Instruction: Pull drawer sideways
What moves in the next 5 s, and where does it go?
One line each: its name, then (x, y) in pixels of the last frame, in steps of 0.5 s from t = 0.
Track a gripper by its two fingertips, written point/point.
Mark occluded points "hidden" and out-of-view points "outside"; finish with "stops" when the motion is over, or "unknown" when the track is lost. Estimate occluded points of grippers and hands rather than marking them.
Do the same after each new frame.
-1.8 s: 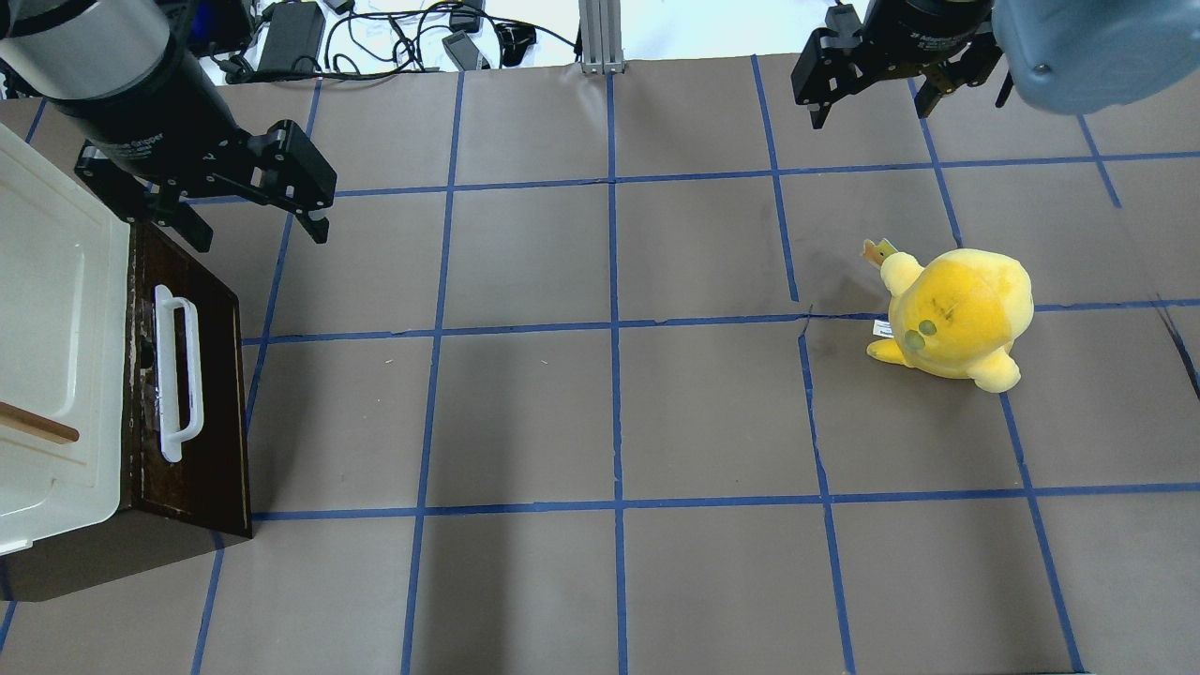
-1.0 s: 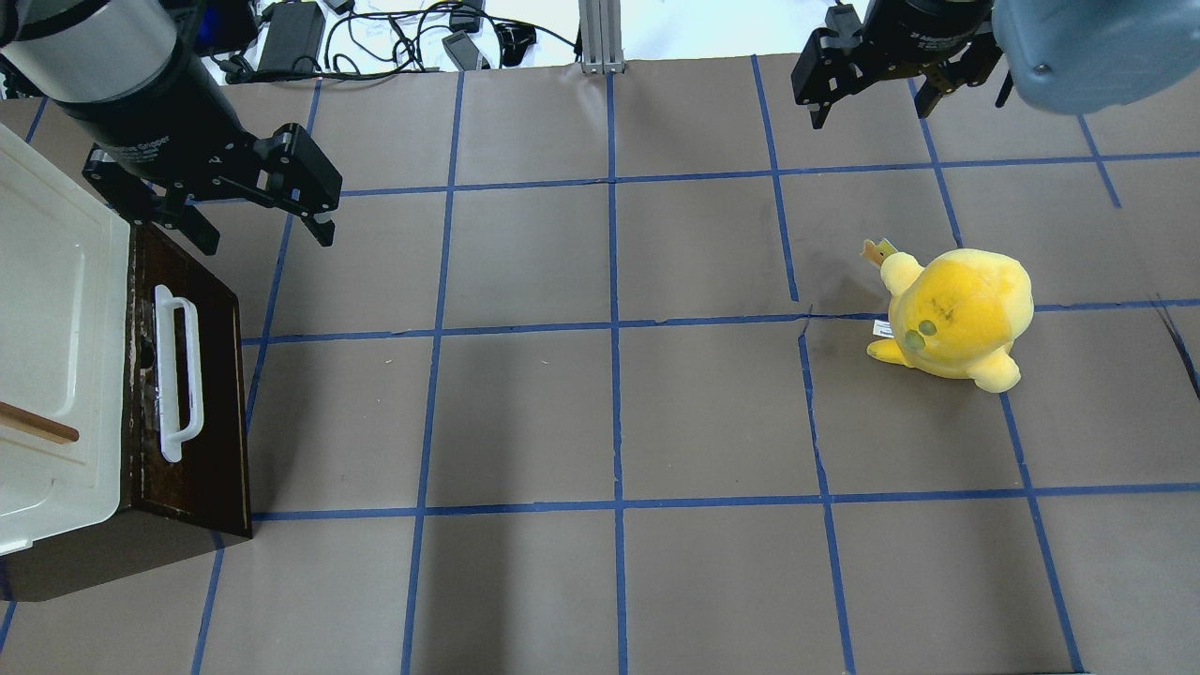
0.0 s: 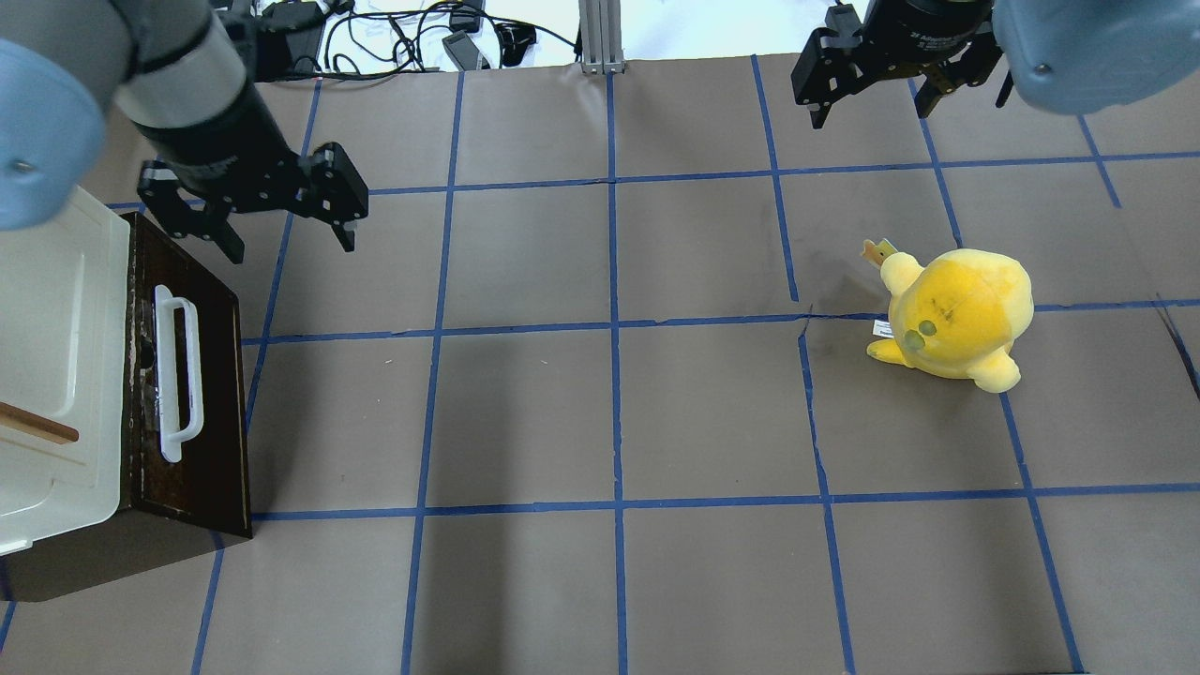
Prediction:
robot's left gripper: (242, 256)/(344, 244) (253, 306)/(346, 314) (213, 321)/(291, 359) (220, 341)/(282, 379) (206, 341)/(261, 385) (170, 347)/(219, 392) (158, 350)/(205, 385) (155, 354)/(207, 381) (160, 366)/(191, 378) (167, 369)/(182, 375) (172, 370)/(184, 375)

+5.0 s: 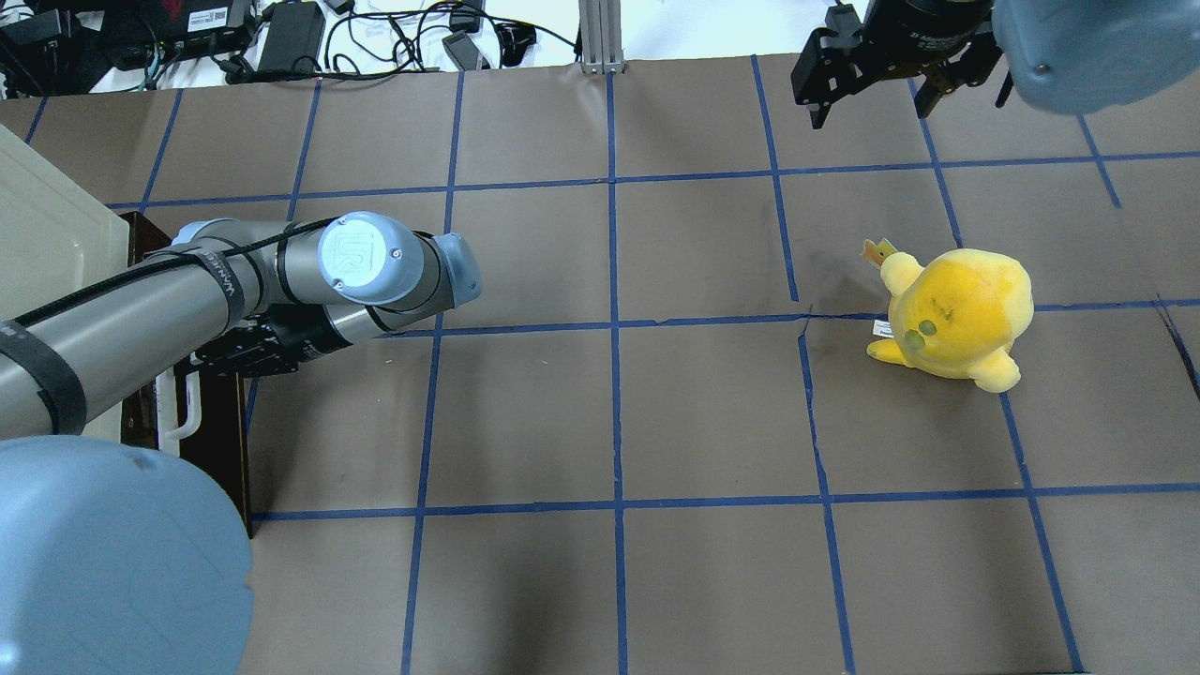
wooden drawer with white handle: (116, 373) (119, 372) (121, 372) (129, 371) (143, 369) (158, 368) (168, 367) (175, 366) (182, 366) (188, 365) (194, 364)
robot's left gripper: (171, 370)/(183, 375) (177, 372)/(188, 376) (179, 370)/(191, 375) (188, 368)/(200, 372) (205, 363)/(215, 368) (220, 358)/(231, 363) (235, 349)/(245, 355) (247, 349)/(257, 355) (249, 348)/(260, 354) (254, 345)/(264, 351) (260, 339)/(270, 345)

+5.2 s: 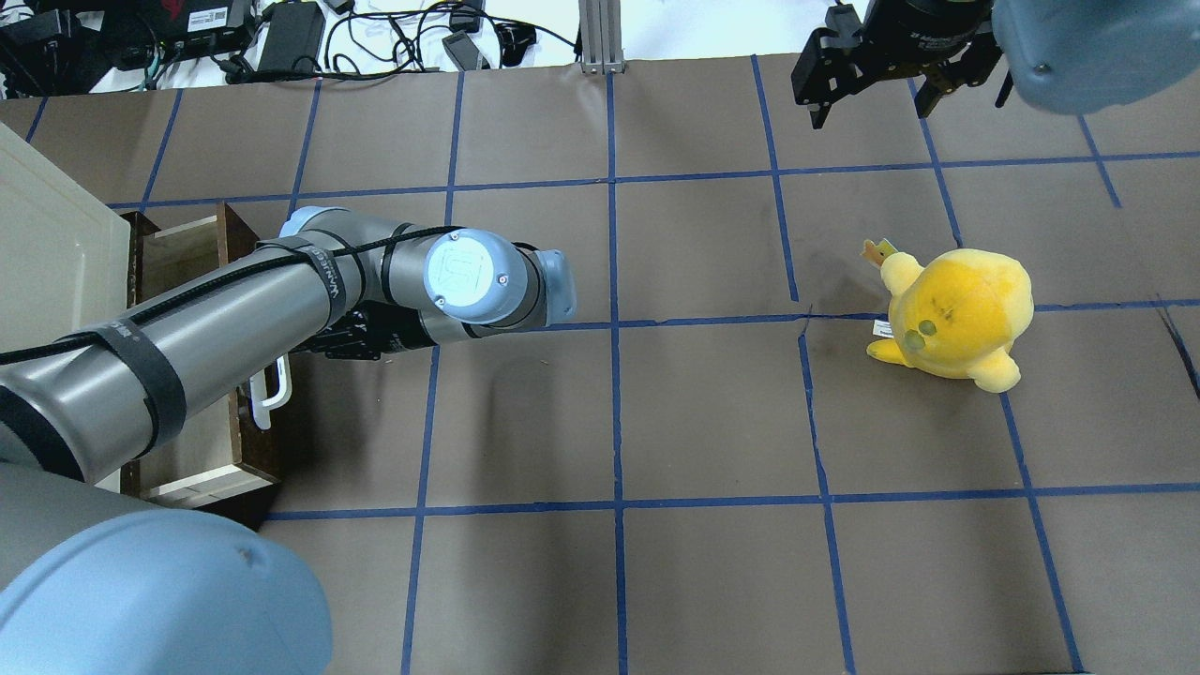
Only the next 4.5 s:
robot's left gripper: (262, 339)/(272, 345) (276, 338)/(286, 344) (280, 338)/(290, 344) (268, 326)/(307, 349) (253, 309)/(324, 341) (251, 312)/(351, 323) (290, 284)/(398, 274) (335, 247)/(433, 229) (341, 209)/(435, 191) (343, 205)/(437, 188)

